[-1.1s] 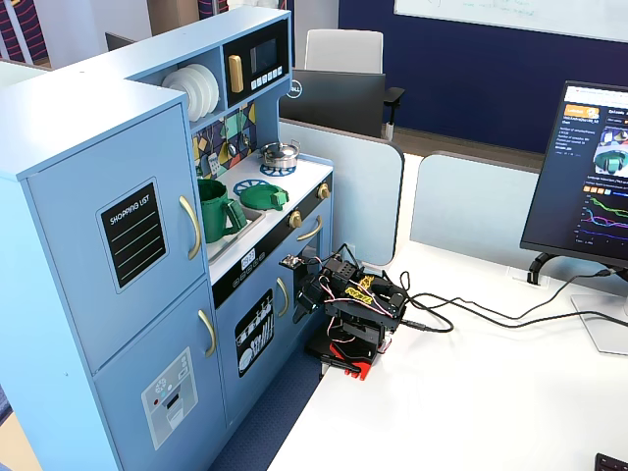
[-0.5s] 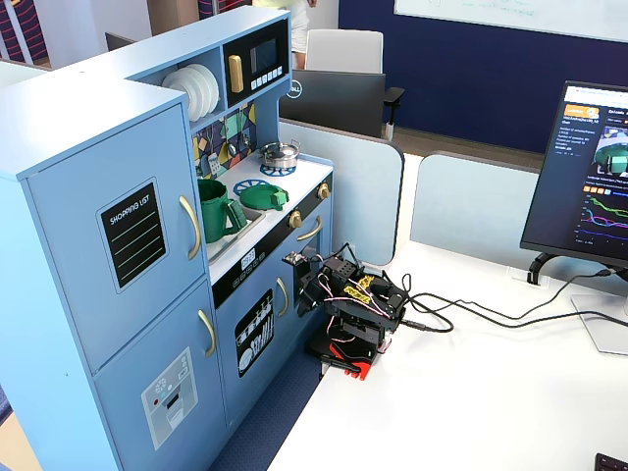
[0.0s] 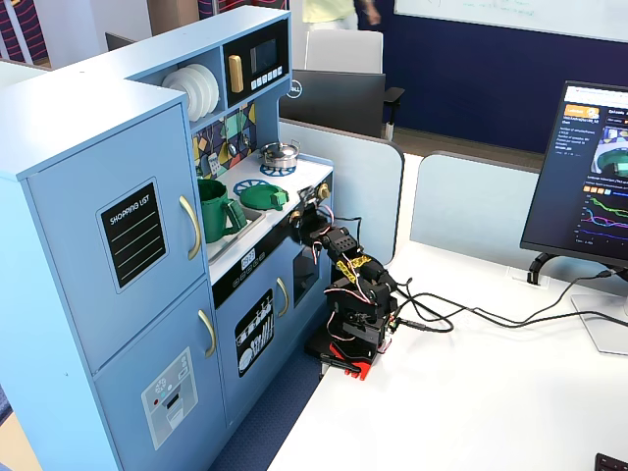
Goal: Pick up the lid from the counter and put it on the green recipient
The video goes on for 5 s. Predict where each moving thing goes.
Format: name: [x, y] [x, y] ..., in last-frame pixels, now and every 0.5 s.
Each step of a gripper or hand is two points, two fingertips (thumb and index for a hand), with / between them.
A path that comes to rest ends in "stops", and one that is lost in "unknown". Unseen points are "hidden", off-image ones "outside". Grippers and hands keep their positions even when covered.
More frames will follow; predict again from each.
green lid: [263, 197] [263, 197] [261, 196] [259, 195] [254, 193] [236, 189] [219, 185] [209, 184] stops
black robot gripper: [290, 227]/[293, 224] [271, 207]/[278, 205] [268, 202]/[276, 200] [265, 197]/[275, 195] [259, 192]/[270, 190] [242, 188]/[252, 184] [224, 183]/[234, 177] [212, 184]/[224, 176] [216, 201]/[231, 190] [248, 247]/[257, 241] [280, 293]/[284, 291]
human hand on the left: outside [410, 3]/[412, 11] [445, 38]/[444, 47] [480, 72]/[476, 83] [509, 104]/[502, 116] [512, 124]/[506, 135] [514, 145]/[509, 153] [525, 157]/[519, 166] [542, 158]/[536, 167] outside outside
human hand on the right: [371, 23]/[376, 26] [429, 39]/[433, 40] outside outside outside outside outside outside outside outside outside

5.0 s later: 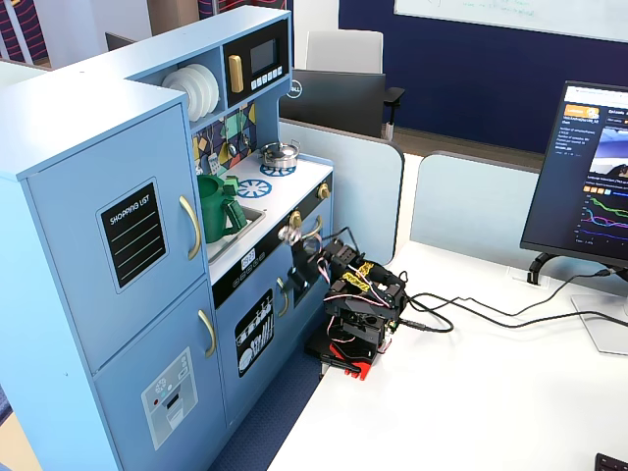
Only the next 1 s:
black robot gripper: [280, 293]/[284, 291] [294, 322]/[297, 320] [295, 321]/[298, 319]

